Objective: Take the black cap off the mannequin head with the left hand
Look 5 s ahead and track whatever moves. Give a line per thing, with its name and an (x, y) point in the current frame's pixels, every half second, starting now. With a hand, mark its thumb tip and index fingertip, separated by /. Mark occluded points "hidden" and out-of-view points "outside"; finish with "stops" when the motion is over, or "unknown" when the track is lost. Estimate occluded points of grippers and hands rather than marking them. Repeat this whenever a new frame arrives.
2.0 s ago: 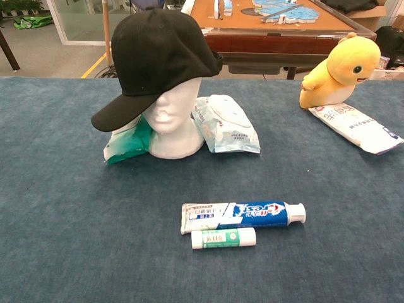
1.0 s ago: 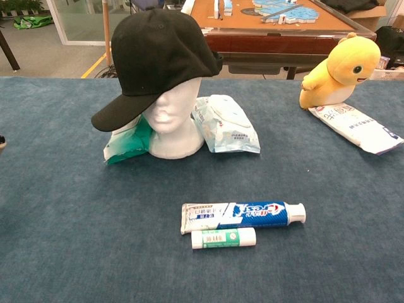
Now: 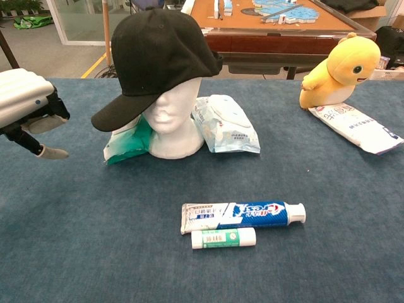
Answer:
black baseball cap: (158, 63) (158, 63) (158, 63) (158, 63) (158, 63) (158, 63) (157, 61) (154, 58) (152, 55) stops
left robot hand: (68, 155)/(30, 130) (85, 148)/(50, 125) (93, 146)/(59, 124) (100, 139)/(67, 118) (107, 137)/(74, 116) (112, 134)/(79, 114) (115, 129)/(81, 110) (102, 120)/(65, 101) (92, 112)/(61, 94) (94, 109)/(74, 90) (91, 103)/(78, 83)

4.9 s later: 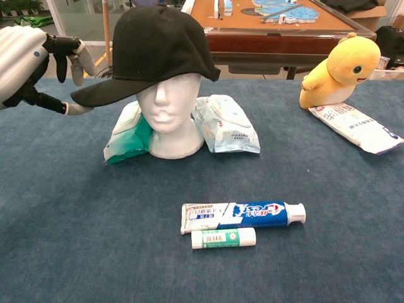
black baseball cap: (151, 53) (150, 49) (148, 47) (148, 46) (148, 46) (147, 47) (145, 44) (143, 38) (141, 34) (140, 30) (143, 30)
left robot hand: (93, 107)/(79, 85) (82, 90)/(72, 76) (80, 84)/(72, 69) (80, 82)/(84, 55) (79, 82)/(90, 61) (76, 80)/(88, 65) (74, 68)/(86, 56) (76, 45)/(87, 36) (79, 27)/(90, 21) (73, 9)/(83, 1) (85, 3)/(94, 0)

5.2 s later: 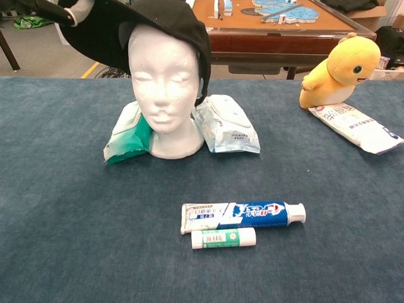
black baseball cap: (144, 30) (149, 33) (155, 35) (162, 34) (165, 31) (154, 31) (138, 29) (110, 30) (70, 41) (42, 55) (23, 66)
left robot hand: (90, 0)/(98, 0) (100, 0)/(106, 0) (104, 0)/(111, 0) (114, 0)/(120, 0) (120, 0)/(125, 0) (105, 0)/(111, 0) (95, 0)/(101, 0) outside outside outside outside

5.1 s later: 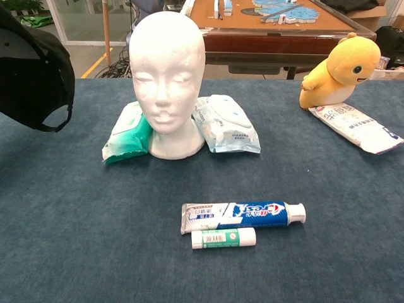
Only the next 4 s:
black baseball cap: (19, 68) (6, 88) (0, 103) (0, 114) (0, 126) (0, 138) (0, 155) (0, 177) (0, 177)

